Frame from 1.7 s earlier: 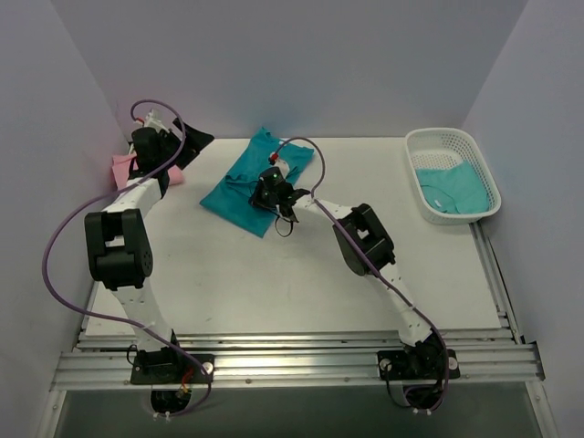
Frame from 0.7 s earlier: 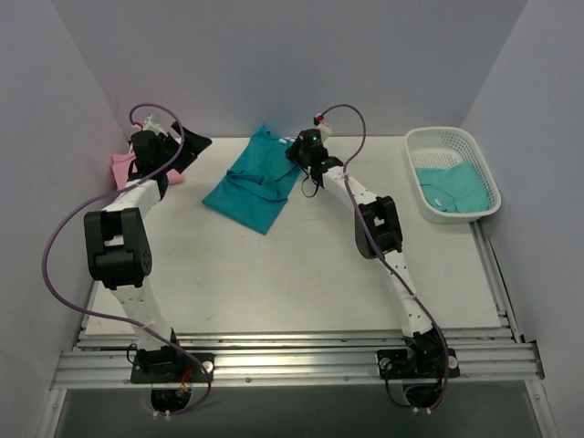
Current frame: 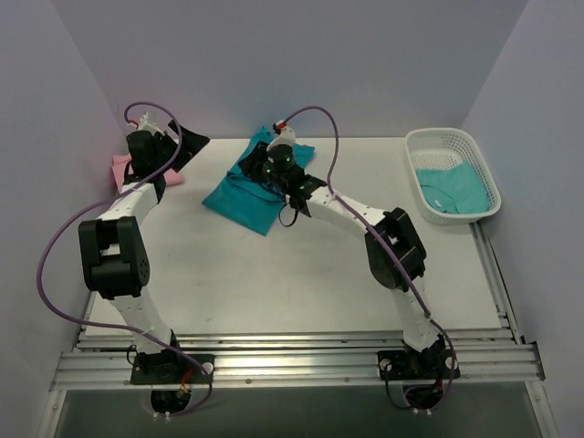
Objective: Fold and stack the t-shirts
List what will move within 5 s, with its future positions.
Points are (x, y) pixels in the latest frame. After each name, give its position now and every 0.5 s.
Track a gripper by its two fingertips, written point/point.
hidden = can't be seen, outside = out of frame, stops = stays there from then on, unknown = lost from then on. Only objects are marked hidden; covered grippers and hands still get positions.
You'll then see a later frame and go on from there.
dark teal t-shirt: (258, 181) (258, 181) (260, 178) (267, 171) (274, 167) stops
robot's left gripper: (193, 152)/(207, 137) (194, 155)/(208, 140) (194, 155)/(208, 140) (192, 155)/(206, 140) (191, 155)/(206, 140) (196, 157)/(212, 143) (228, 169)/(246, 157) (252, 179)/(258, 176) (258, 169)/(264, 166) (246, 151)/(260, 144) (210, 160)/(232, 148)
robot's right gripper: (242, 161)/(246, 162) (252, 206)/(252, 206) (252, 201)/(252, 201) (274, 184)/(274, 184) (283, 164)/(283, 164) (288, 130)/(301, 140) (321, 134)/(336, 145) (332, 177)/(333, 177) (333, 177)/(333, 177) (336, 181)/(336, 181) (317, 194)/(332, 204)

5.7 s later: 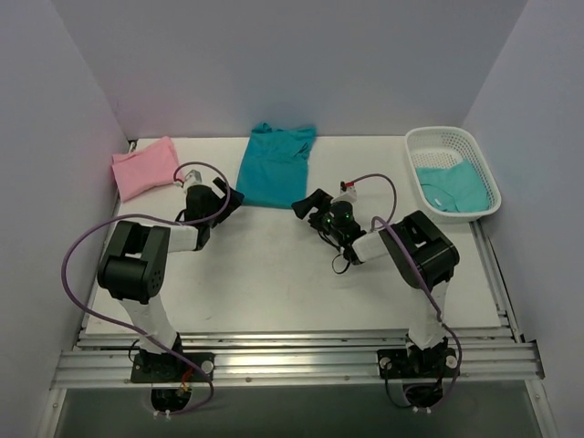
dark teal t-shirt: (275, 168) (275, 168) (275, 168) (275, 173) (274, 192) (266, 222) (261, 225) (259, 221) (254, 215) (254, 198) (254, 196)
robot's left gripper: (224, 212)/(242, 196) (228, 206)/(244, 192) (234, 201)/(242, 193) (239, 200)/(239, 200) (243, 218)/(243, 218) (242, 220)/(242, 220) (238, 228)/(238, 228) (227, 214)/(229, 214) (218, 193)/(220, 192) (218, 149)/(233, 134) (195, 141)/(210, 124)
robot's right gripper: (294, 206)/(309, 215) (289, 199)/(303, 208) (290, 200)/(297, 204) (296, 209)/(296, 209) (304, 226)/(304, 226) (294, 237)/(294, 237) (295, 230)/(295, 230) (292, 205)/(292, 205) (285, 190)/(285, 190) (286, 147)/(307, 159) (305, 141)/(326, 154)

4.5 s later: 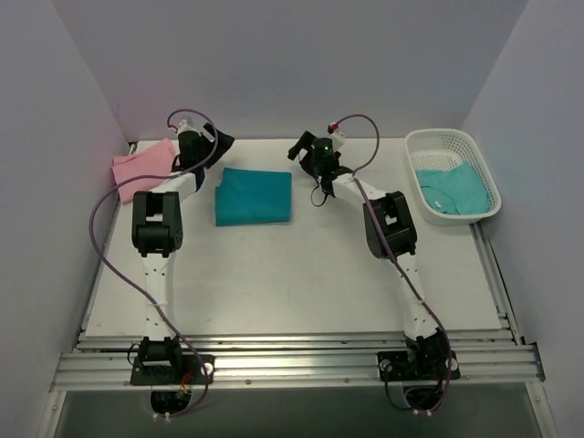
dark teal t-shirt: (254, 196) (254, 196) (254, 196) (254, 196) (254, 196) (262, 179) (260, 162) (233, 157) (200, 157) (174, 154) (157, 157)
robot's left gripper: (218, 150)/(232, 135) (193, 140)/(209, 123) (218, 226)/(231, 205) (236, 218)/(244, 195) (237, 228)/(243, 204) (239, 201)/(241, 181) (235, 164)/(235, 164) (208, 126)/(208, 126) (173, 154)/(173, 154) (155, 142)/(155, 142) (126, 135)/(126, 135)
robot's right gripper: (290, 148)/(310, 160) (305, 140)/(326, 153) (317, 173)/(339, 186) (336, 167)/(358, 182) (338, 171)/(360, 187) (337, 179)/(360, 194) (347, 173)/(368, 189) (351, 181)/(370, 197) (350, 179)/(366, 195) stops

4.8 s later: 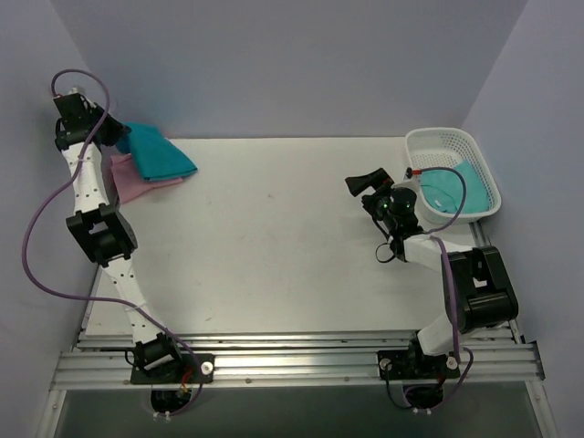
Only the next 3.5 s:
dark teal t-shirt: (156, 153) (158, 165) (158, 168) (157, 168) stops
robot's left gripper: (128, 129)/(128, 129) (118, 172)/(130, 155) (87, 198)/(95, 175) (142, 156)/(148, 145) (139, 190)/(142, 179) (142, 179)/(143, 169) (120, 115)/(131, 91) (184, 194)/(208, 180)
robot's right gripper: (349, 179)/(363, 195) (350, 181)/(364, 197) (348, 184)/(361, 199) (349, 184)/(362, 200) (352, 185)/(367, 201) (353, 187)/(368, 203) (352, 193)/(370, 210) (332, 197)/(356, 210)

